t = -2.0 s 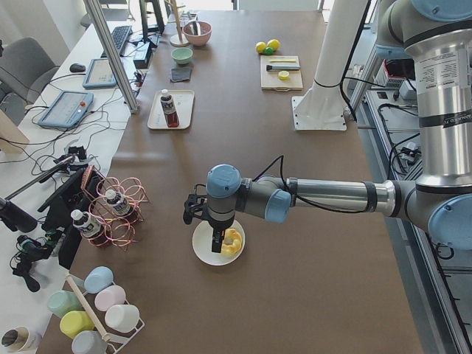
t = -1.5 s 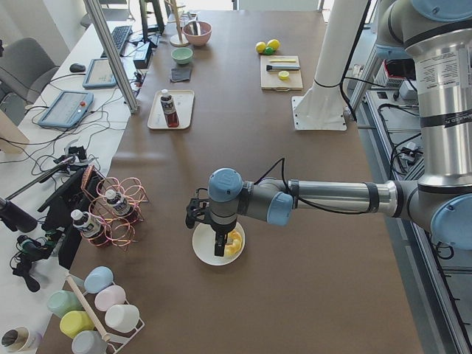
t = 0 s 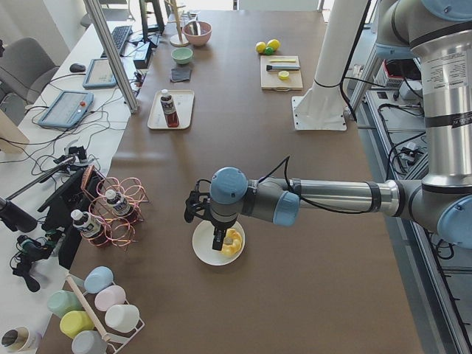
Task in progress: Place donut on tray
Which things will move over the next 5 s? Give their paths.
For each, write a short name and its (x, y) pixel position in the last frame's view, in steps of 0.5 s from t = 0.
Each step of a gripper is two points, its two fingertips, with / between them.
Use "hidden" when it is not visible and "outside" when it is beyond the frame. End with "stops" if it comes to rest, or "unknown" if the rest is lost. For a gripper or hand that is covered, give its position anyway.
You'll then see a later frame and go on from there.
white round plate: (218, 242) (218, 242) (218, 242) (218, 242) (218, 242) (218, 242) (219, 242) (219, 241) (220, 240) (217, 226) (212, 205)
golden twisted donut: (230, 243) (230, 243) (230, 243) (230, 243) hidden hidden hidden hidden (231, 241) (227, 227) (222, 206)
right gripper: (217, 250)/(218, 246) (218, 256)/(218, 251) (218, 261)/(219, 256) (219, 266)/(220, 261) (213, 269)/(214, 264) (207, 272)/(209, 267) (204, 274)/(206, 270) (206, 275)/(208, 271) (209, 276)/(210, 273) (207, 263)/(208, 259) (205, 242)/(206, 239)

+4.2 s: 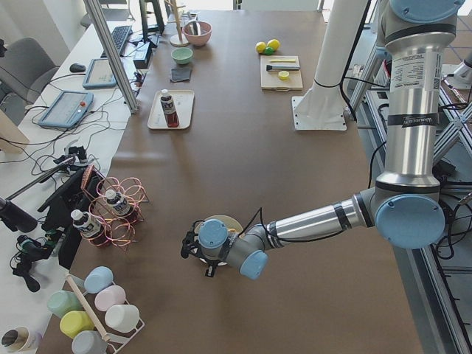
white round plate: (220, 240) (215, 219) (210, 198) (214, 166) (220, 133) (226, 102) (230, 87) (231, 84) (233, 82) (233, 81) (228, 81)
golden twisted donut: (231, 241) (226, 220) (221, 199) hidden hidden hidden (235, 87) (237, 84) (238, 82) (239, 81) (234, 82)
right gripper: (209, 277)/(210, 273) (206, 256)/(207, 252) (204, 235)/(205, 232) (213, 196)/(213, 193) (223, 154)/(223, 151) (233, 116)/(232, 113) (239, 99)/(238, 96) (241, 95)/(239, 94) stops
left gripper: outside outside outside outside outside (232, 41)/(234, 40) (237, 57)/(240, 57) (239, 62)/(242, 62) (240, 65)/(243, 65) (240, 64)/(243, 64) (236, 69)/(239, 69)

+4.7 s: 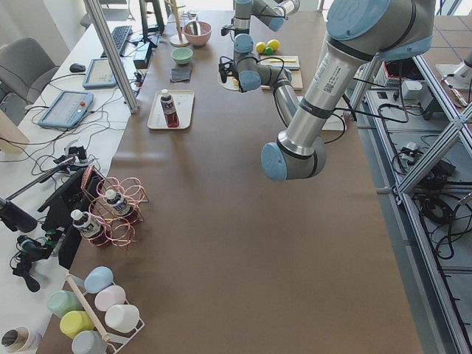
white round plate: (233, 80) (225, 81) (216, 83) (204, 85) (185, 92) (169, 98) stops
golden twisted donut: (239, 81) (230, 83) (221, 84) (209, 87) (190, 95) (173, 101) stops
right gripper: (243, 92)/(241, 91) (244, 95)/(241, 95) (244, 99)/(241, 98) (244, 101)/(241, 101) (245, 102)/(241, 102) (245, 104)/(241, 104) (240, 105)/(237, 105) (236, 107)/(232, 107) (222, 133)/(218, 132) (207, 171)/(204, 169) (216, 211)/(213, 209)
left gripper: (240, 64)/(243, 64) (233, 72)/(236, 72) (227, 81)/(229, 80) (216, 87)/(219, 86) (198, 89)/(201, 88) (182, 89)/(185, 88) (181, 81)/(184, 80) (181, 74)/(184, 72) (196, 51)/(199, 50) (218, 24)/(220, 23) outside

